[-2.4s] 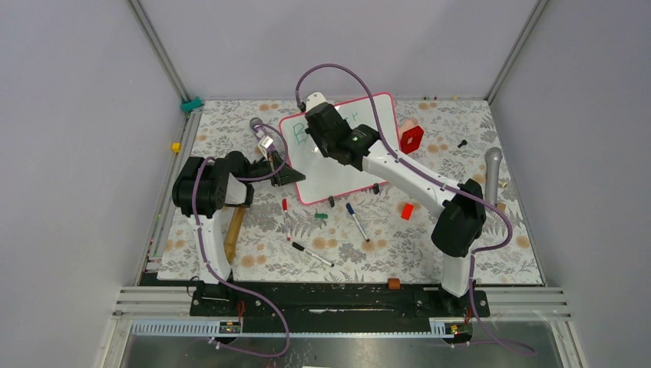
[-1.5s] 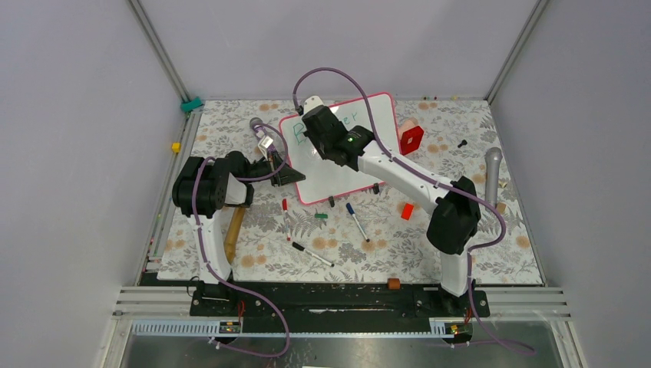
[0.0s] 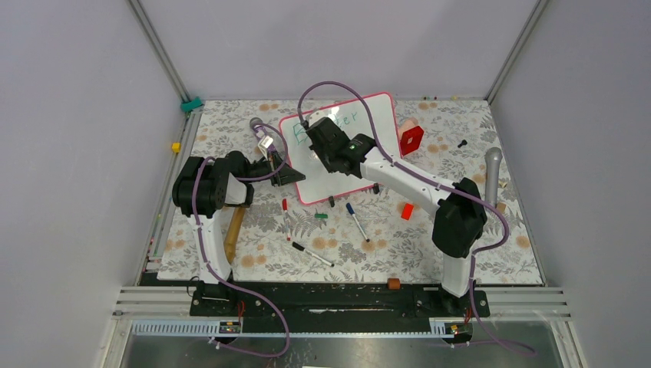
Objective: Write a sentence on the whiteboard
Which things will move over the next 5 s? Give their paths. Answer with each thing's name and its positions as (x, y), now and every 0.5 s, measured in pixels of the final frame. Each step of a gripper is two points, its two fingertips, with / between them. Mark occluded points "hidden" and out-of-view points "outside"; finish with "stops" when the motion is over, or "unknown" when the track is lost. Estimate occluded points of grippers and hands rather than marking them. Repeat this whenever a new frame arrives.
green marker: (312, 147) (319, 139) (325, 139) (327, 140) (326, 137) stops
robot's right gripper: (333, 160)/(335, 158) (337, 149)/(339, 148) (345, 156)/(347, 154) (343, 147)/(345, 146) stops

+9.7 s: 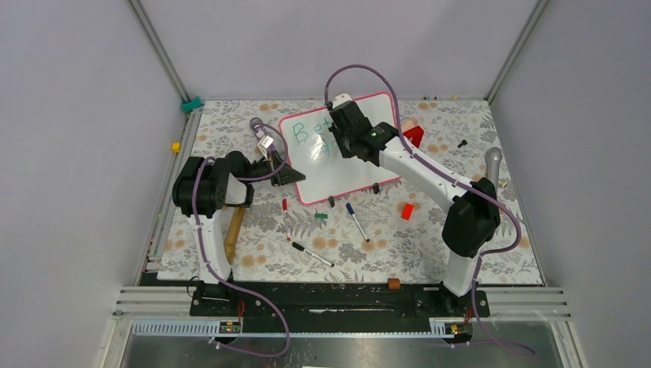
green marker: (332, 130) (332, 128) (331, 125) (332, 128) (333, 132) (334, 135) (336, 133) (349, 123) stops

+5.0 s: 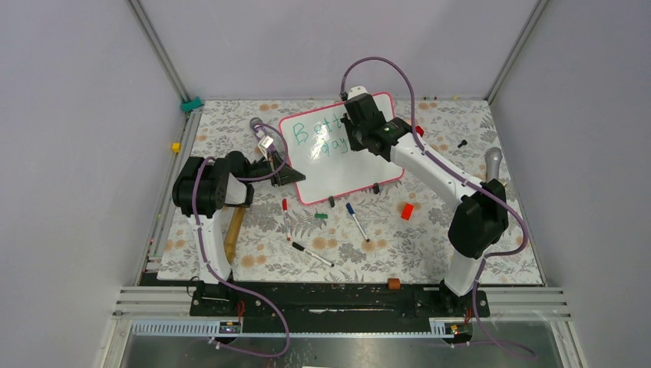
green marker: (344, 121) (342, 121) (341, 121) (341, 122) (344, 123) (349, 125) (355, 127) (359, 129) (355, 139) (351, 148) (347, 156)
robot's right gripper: (355, 140)/(357, 139) (353, 140)/(355, 139) (350, 141)/(352, 140) (352, 141)/(354, 140) (355, 142)/(357, 141) (355, 144)/(357, 143) (355, 147)/(357, 146) (363, 142)/(365, 142) (346, 152)/(348, 151) (343, 161)/(346, 160) (345, 164)/(348, 163)

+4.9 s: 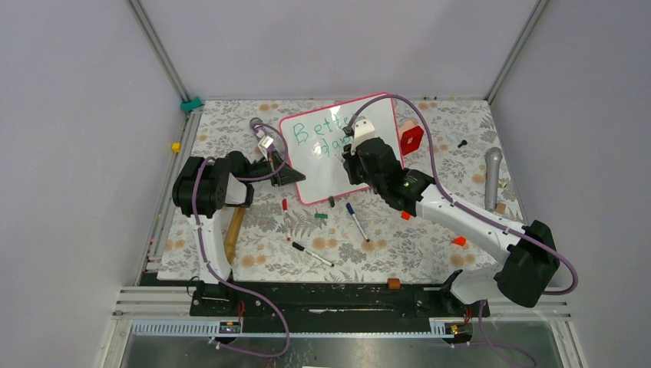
green marker: (347, 157) (352, 148) (357, 139) (358, 136) (353, 134) (348, 129) stops
robot's right gripper: (345, 164)/(348, 163) (346, 165)/(348, 164) (352, 160)/(355, 159) (366, 144)/(368, 143) (358, 152)/(361, 151) (354, 143)/(357, 142) stops

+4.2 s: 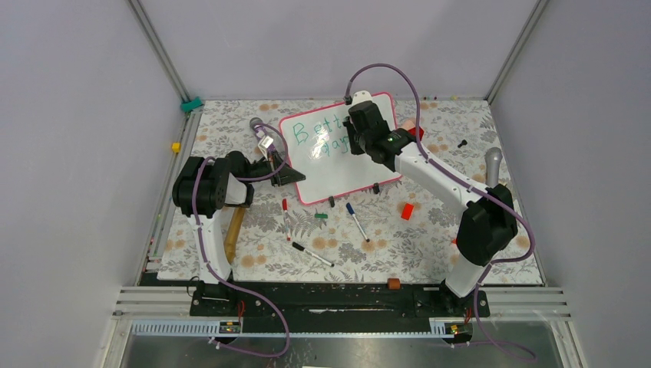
green marker: (346, 124) (346, 124) (346, 125) (346, 125) (345, 127) (352, 131) (351, 146) (341, 152) (331, 155) (327, 157) (327, 159)
robot's right gripper: (354, 141)/(357, 141) (352, 143)/(354, 142) (354, 144)/(356, 143) (356, 143)/(359, 142) (355, 145)/(358, 144) (359, 150)/(361, 149) (353, 155)/(355, 154) (340, 171)/(342, 170) stops

